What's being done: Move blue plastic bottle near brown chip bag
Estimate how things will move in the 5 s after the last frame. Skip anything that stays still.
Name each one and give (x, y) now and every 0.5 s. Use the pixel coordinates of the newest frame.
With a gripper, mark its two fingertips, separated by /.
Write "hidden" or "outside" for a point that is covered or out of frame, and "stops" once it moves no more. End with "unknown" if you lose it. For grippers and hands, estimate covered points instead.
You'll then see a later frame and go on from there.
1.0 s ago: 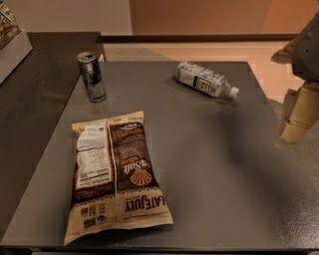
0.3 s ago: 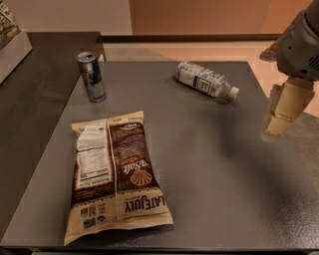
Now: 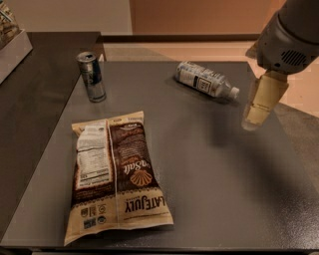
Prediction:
plastic bottle with blue-white label: (205, 81) (205, 81) (205, 81) (205, 81) (205, 81) (205, 81) (205, 82) (203, 81) (201, 76) (199, 81) (196, 91)
robot gripper: (249, 128)/(248, 105) (227, 112)/(228, 90) (211, 99)/(214, 79) (201, 95)/(205, 76) (198, 97)/(203, 77) (197, 99)/(203, 80) (199, 97)/(204, 83) (201, 93)/(204, 83) (199, 89)/(203, 80) (198, 95)/(201, 86) (196, 108)/(200, 98)

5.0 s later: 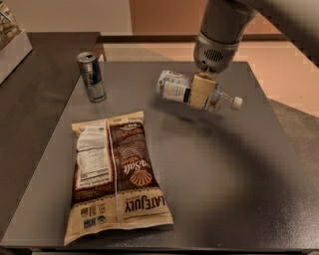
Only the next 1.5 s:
plastic bottle with blue-white label: (196, 91) (191, 107) (187, 121) (187, 118)
robot gripper: (196, 108)/(200, 98) (193, 125)/(196, 114) (190, 138)/(193, 127) (189, 136)/(193, 125)

